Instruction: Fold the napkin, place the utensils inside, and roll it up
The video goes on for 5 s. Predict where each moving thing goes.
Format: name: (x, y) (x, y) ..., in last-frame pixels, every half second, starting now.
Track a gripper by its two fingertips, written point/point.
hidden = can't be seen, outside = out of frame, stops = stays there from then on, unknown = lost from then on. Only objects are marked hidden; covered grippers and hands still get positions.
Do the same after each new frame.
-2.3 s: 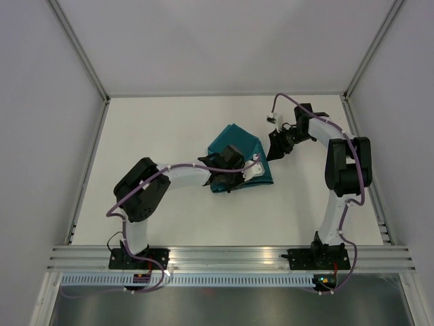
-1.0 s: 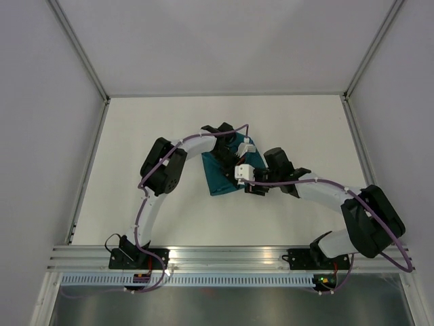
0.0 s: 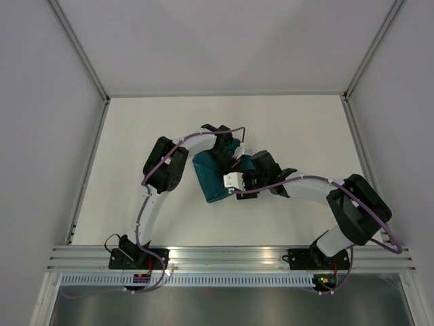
teal cloth napkin: (225, 169) (224, 169) (227, 167) (230, 165) (234, 162) stops
robot's left gripper: (234, 191)/(234, 191) (232, 192)/(232, 192) (232, 191)/(232, 191) (234, 185)/(236, 185) (216, 153)/(220, 152) (223, 156)/(230, 160) (233, 176)/(239, 186) (237, 177)/(241, 188) (238, 177)/(240, 185) (241, 184)/(241, 184) (241, 184)/(241, 184)
robot's right gripper: (239, 193)/(237, 179) (237, 192)/(235, 180) (237, 188)/(236, 186) (240, 185)/(239, 184) (243, 184)/(242, 183) (241, 183)/(241, 182) (241, 183)/(241, 182) (241, 183)/(241, 182) (241, 183)/(241, 182) (243, 184)/(242, 181) (257, 151)/(263, 145)

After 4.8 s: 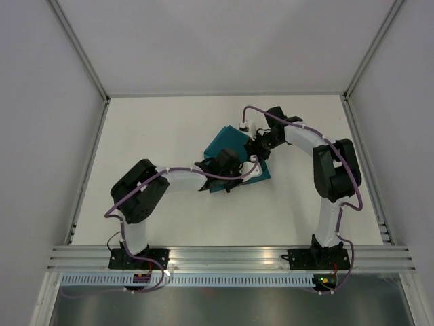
teal cloth napkin: (236, 162) (237, 162) (235, 168) (232, 173) (231, 175) (232, 175) (233, 175) (237, 175) (241, 175) stops
robot's left gripper: (240, 184)/(240, 184) (243, 184)/(243, 184) (242, 191)/(242, 191) (241, 197)/(241, 197) (240, 199)/(240, 199) (238, 199)/(239, 199) (231, 176)/(233, 176) (195, 146)/(199, 146) (203, 159)/(210, 162) (238, 181)/(243, 188) (244, 198)/(247, 206)
robot's right gripper: (247, 167)/(251, 160) (272, 154)/(279, 147) (255, 192)/(257, 180) (245, 202)/(244, 189) (242, 202)/(241, 191) (241, 197)/(241, 196) (241, 198)/(240, 197) (244, 195)/(243, 195) (247, 198)/(247, 197) stops

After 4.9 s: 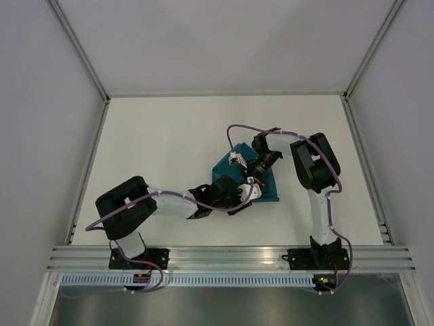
teal cloth napkin: (243, 177) (243, 177) (245, 177) (248, 179) (250, 187) (249, 190) (249, 190) (249, 188) (246, 184) stops
robot's left gripper: (244, 198)/(247, 206) (241, 194)/(244, 203) (245, 200)/(245, 200) (251, 200)/(251, 200) (251, 206)/(251, 206) (253, 210)/(253, 210) (253, 210)/(253, 210) (249, 206)/(250, 208) (232, 185)/(237, 187) (221, 174)/(228, 179) (244, 200)/(248, 211)
robot's right gripper: (247, 199)/(247, 199) (247, 199)/(247, 199) (248, 199)/(248, 198) (252, 182)/(254, 178) (272, 168)/(275, 161) (265, 205)/(263, 193) (263, 213)/(260, 202) (260, 208)/(259, 206) (256, 204)/(255, 203) stops

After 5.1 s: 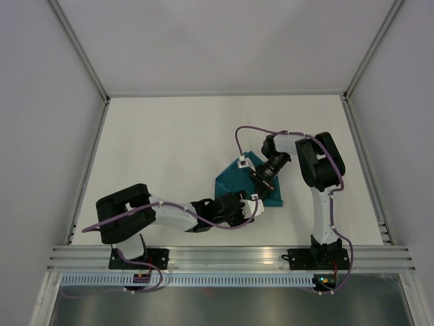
teal cloth napkin: (248, 183) (248, 183) (251, 183) (260, 185) (262, 186) (260, 191) (258, 192) (253, 186) (253, 184) (254, 183) (256, 186)
robot's left gripper: (242, 199)/(246, 214) (246, 197)/(249, 207) (251, 201)/(251, 201) (258, 202)/(258, 202) (260, 202)/(260, 202) (258, 207)/(258, 207) (257, 209)/(257, 209) (244, 195)/(247, 196) (228, 168)/(231, 170) (237, 180)/(244, 190) (246, 189)/(249, 203)
robot's right gripper: (256, 204)/(256, 203) (256, 204)/(256, 203) (259, 203)/(259, 200) (271, 171)/(274, 165) (273, 186)/(276, 177) (265, 215)/(265, 202) (261, 211)/(261, 209) (257, 205)/(257, 204) (255, 198)/(255, 197) (255, 199)/(255, 198) (255, 203)/(255, 203)

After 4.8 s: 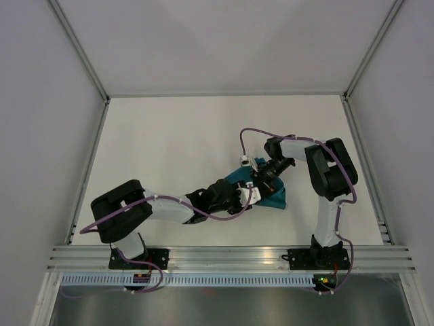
teal cloth napkin: (256, 185) (257, 188) (260, 185) (259, 178) (258, 177) (257, 179) (256, 183) (254, 182) (253, 178) stops
robot's left gripper: (244, 190)/(248, 202) (250, 191)/(252, 206) (258, 203)/(258, 203) (262, 190)/(262, 190) (261, 190)/(261, 190) (260, 193)/(260, 193) (259, 196)/(259, 196) (255, 194)/(258, 195) (235, 170)/(239, 169) (220, 159)/(226, 162) (247, 181)/(253, 194)
robot's right gripper: (255, 202)/(255, 201) (256, 204)/(256, 204) (259, 203)/(260, 201) (268, 183)/(271, 179) (277, 174)/(281, 167) (265, 194)/(267, 181) (262, 202)/(263, 189) (260, 196)/(261, 193) (258, 191)/(258, 188) stops

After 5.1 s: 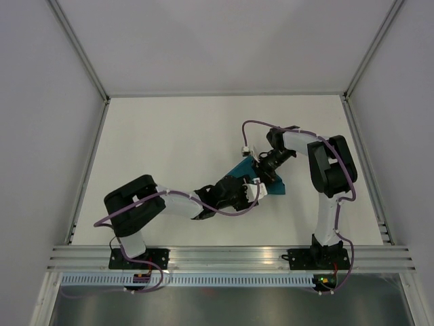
teal cloth napkin: (254, 179) (254, 180) (254, 179) (254, 180) (253, 182) (250, 185) (248, 188) (247, 190) (247, 188) stops
robot's left gripper: (247, 183)/(252, 198) (252, 186)/(254, 193) (255, 192)/(255, 192) (257, 190)/(257, 190) (255, 192)/(255, 192) (253, 200)/(253, 200) (252, 202)/(252, 202) (249, 197)/(250, 198) (227, 166)/(230, 168) (222, 167)/(228, 171) (245, 183)/(250, 193)
robot's right gripper: (256, 191)/(256, 189) (256, 193)/(256, 192) (258, 192)/(259, 189) (272, 176)/(276, 167) (269, 191)/(272, 177) (258, 202)/(259, 187) (257, 204)/(257, 195) (256, 201)/(256, 197) (254, 198)/(254, 195) stops

